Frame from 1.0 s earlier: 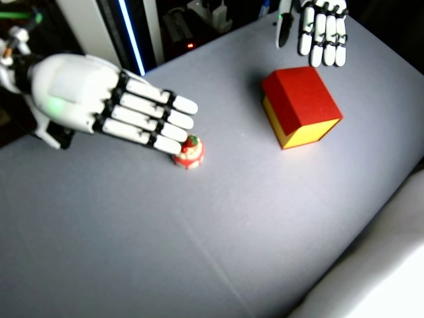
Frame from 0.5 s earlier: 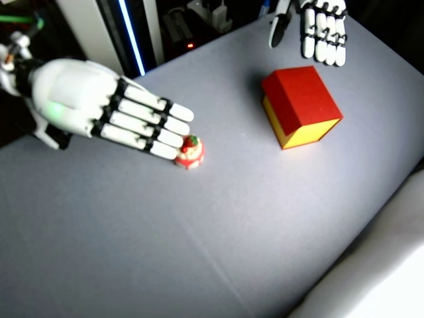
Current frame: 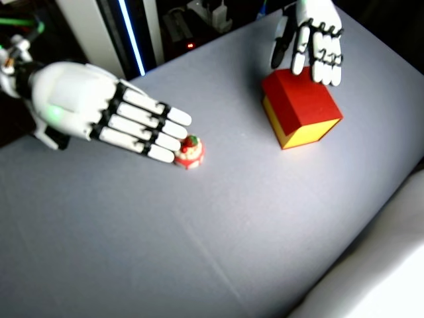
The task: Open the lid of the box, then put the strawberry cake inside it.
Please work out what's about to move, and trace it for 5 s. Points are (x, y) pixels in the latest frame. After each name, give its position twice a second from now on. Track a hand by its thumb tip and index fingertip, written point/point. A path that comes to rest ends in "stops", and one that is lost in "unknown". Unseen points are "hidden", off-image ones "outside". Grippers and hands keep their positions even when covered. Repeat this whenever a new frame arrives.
yellow box with red lid: (300, 107) (301, 108) (303, 110) (312, 109) (325, 107) (328, 109) (316, 116) stops
left robot hand: (148, 97)/(191, 121) (147, 98)/(190, 122) (144, 102)/(187, 125) (145, 103)/(186, 126) (147, 104)/(187, 126) (151, 106)/(191, 129) (159, 110)/(202, 131) (176, 132)/(218, 150) (184, 135)/(216, 144) (233, 106)/(260, 114) (295, 74)/(322, 74)
right robot hand: (274, 68)/(296, 74) (269, 77)/(300, 90) (277, 70)/(323, 83) (301, 61)/(365, 73) (333, 52)/(407, 64) (350, 50)/(402, 58) (311, 52)/(350, 59) (291, 47)/(322, 59) (291, 44)/(318, 54) (287, 45)/(313, 56) (285, 43)/(317, 58)

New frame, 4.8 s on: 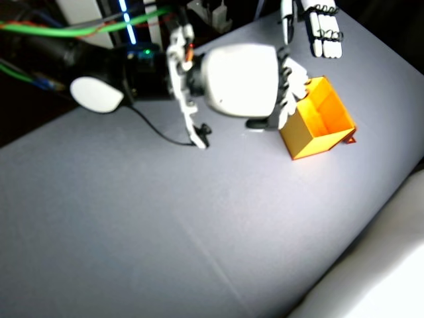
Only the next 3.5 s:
strawberry cake: hidden (304, 81) (315, 97) (319, 123) (312, 125) stops
left robot hand: (280, 78)/(307, 83) (318, 68)/(344, 61) (326, 83)/(352, 78) (333, 84)/(374, 79) (326, 68)/(378, 68) (264, 60)/(319, 60) (213, 64)/(259, 73) (163, 68)/(199, 87)
right robot hand: (287, 44)/(318, 56) (282, 43)/(316, 61) (279, 48)/(306, 68) (278, 51)/(304, 71) (278, 49)/(308, 67) (281, 46)/(315, 60) (286, 35)/(328, 42) (291, 23)/(341, 25)

